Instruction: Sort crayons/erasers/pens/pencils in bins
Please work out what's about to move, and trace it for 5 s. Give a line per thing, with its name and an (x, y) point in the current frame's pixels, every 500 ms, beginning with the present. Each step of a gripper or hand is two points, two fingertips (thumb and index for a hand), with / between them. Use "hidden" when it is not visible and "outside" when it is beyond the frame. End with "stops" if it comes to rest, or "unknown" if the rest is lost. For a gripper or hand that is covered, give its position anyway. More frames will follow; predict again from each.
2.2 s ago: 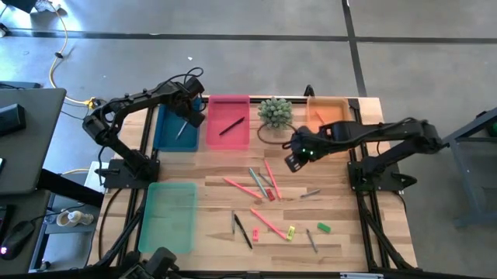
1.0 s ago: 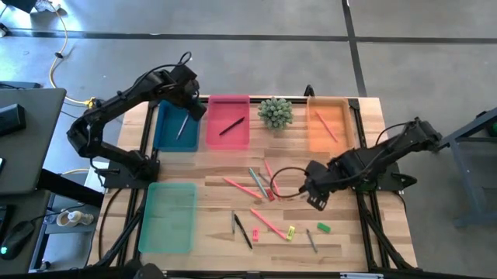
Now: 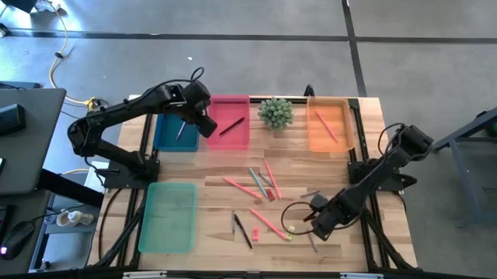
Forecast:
green eraser: hidden hidden hidden hidden hidden hidden (266, 195) (255, 174) (248, 160) (244, 152) (243, 150)
robot's left gripper: (204, 121)/(208, 125) (206, 125)/(210, 129) (206, 126)/(211, 131) (197, 131)/(202, 136) (201, 141)/(205, 145) (203, 147)/(207, 152) (218, 151)/(221, 156) (230, 149)/(233, 154) (236, 146)/(240, 149) stops
robot's right gripper: (325, 226)/(330, 219) (324, 233)/(329, 225) (326, 230)/(329, 225) (326, 229)/(328, 227) (321, 235)/(323, 233) (292, 228)/(294, 226) (269, 198)/(271, 196) (258, 176)/(260, 174) (247, 160)/(248, 157) (240, 151)/(241, 149) (240, 151)/(241, 148)

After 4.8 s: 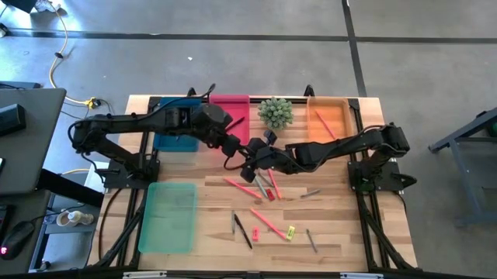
green eraser: (243, 150) hidden hidden hidden hidden hidden hidden hidden hidden hidden (178, 203)
robot's left gripper: (237, 145)/(242, 148) (239, 146)/(240, 146) (240, 145)/(241, 145) (236, 144)/(236, 144) (218, 151)/(218, 151) (186, 172)/(187, 172) (170, 200)/(170, 201) (169, 205)/(169, 205) (168, 205)/(169, 207) (162, 206)/(166, 212) (169, 202)/(172, 207)
robot's right gripper: (239, 151)/(241, 148) (240, 150)/(241, 148) (240, 149)/(242, 146) (239, 152)/(243, 145) (245, 152)/(249, 145) (246, 153)/(250, 146) (246, 157)/(250, 150) (261, 167)/(266, 162) (276, 179)/(282, 175) (278, 197)/(284, 193) (279, 200)/(285, 196)

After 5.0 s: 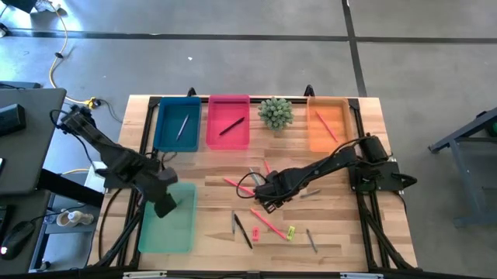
pink pen: (273, 179) (273, 179) (271, 180) (271, 179) (278, 167) (295, 136) (318, 107) hidden hidden hidden hidden
robot's left gripper: (169, 202)/(172, 207) (174, 188)/(177, 193) (175, 187)/(177, 192) (175, 187)/(177, 192) (179, 181)/(181, 186) (182, 172)/(185, 176) (185, 168)/(189, 172) (195, 174)/(199, 178) (204, 174)/(208, 177) (212, 175)/(215, 178) (208, 175)/(211, 178)
robot's right gripper: (279, 200)/(285, 196) (277, 196)/(283, 192) (279, 195)/(280, 194) (284, 194)/(285, 194) (288, 182)/(288, 182) (307, 152)/(307, 152) (330, 124)/(331, 124) (343, 130)/(343, 130) (338, 141)/(338, 141) (340, 139)/(340, 139) (340, 143)/(341, 143)

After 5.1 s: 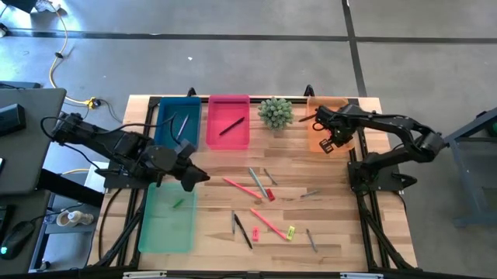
robot's left gripper: (207, 175)/(210, 178) (208, 187)/(212, 191) (209, 192)/(213, 195) (208, 192)/(214, 195) (210, 202)/(217, 205) (217, 208)/(224, 210) (222, 214)/(228, 216) (227, 221)/(233, 223) (228, 222)/(234, 224) (226, 222)/(231, 224) (223, 221)/(224, 221)
robot's right gripper: (340, 143)/(341, 143) (336, 142)/(341, 139) (333, 128)/(338, 124) (330, 113)/(336, 109) stops

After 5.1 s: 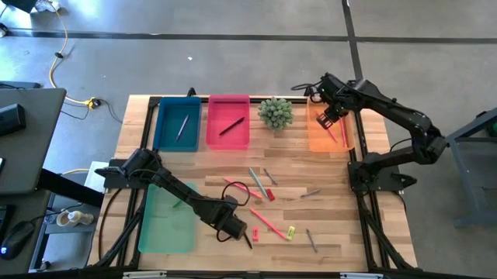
grey crayon: hidden (231, 196) (223, 170) (214, 154) (209, 146) (209, 137) (211, 126) (205, 115) hidden hidden hidden
robot's left gripper: (223, 221)/(224, 221) (228, 206)/(228, 206) (223, 170)/(223, 170) (214, 157)/(214, 157) (206, 148)/(206, 148) (211, 142)/(211, 142) (213, 129)/(213, 129) (209, 113)/(209, 113) (193, 102)/(193, 102) (180, 110)/(180, 110) (182, 117)/(182, 117)
robot's right gripper: (332, 115)/(337, 111) (335, 113)/(340, 109) (336, 113)/(341, 110) (335, 113)/(340, 110) (334, 112)/(340, 110) (323, 109)/(328, 108) (302, 95)/(307, 94) (278, 80)/(281, 77) (261, 68)/(264, 63) (240, 88)/(242, 83) (230, 112)/(231, 107)

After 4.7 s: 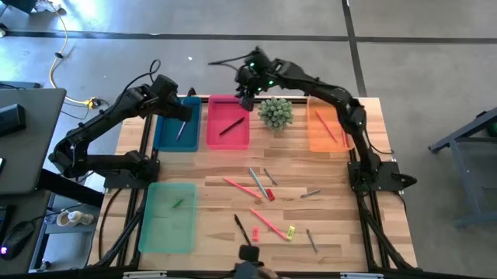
human hand: (255, 277)/(260, 268) (242, 277)/(246, 272) (236, 277)/(240, 270) (244, 273)/(248, 265) (258, 268)/(263, 258) (263, 266)/(269, 256) stops
robot's left gripper: (180, 113)/(180, 113) (184, 117)/(184, 117) (188, 117)/(188, 117) (188, 117)/(188, 117) (207, 109)/(207, 109) (218, 112)/(218, 112) (219, 115)/(219, 115) (200, 105)/(200, 105) (185, 106)/(185, 106) (182, 106)/(182, 106) (180, 107)/(181, 107)
robot's right gripper: (234, 98)/(236, 93) (227, 118)/(227, 112) (226, 125)/(225, 119) (229, 119)/(228, 114) (243, 98)/(244, 93) stops

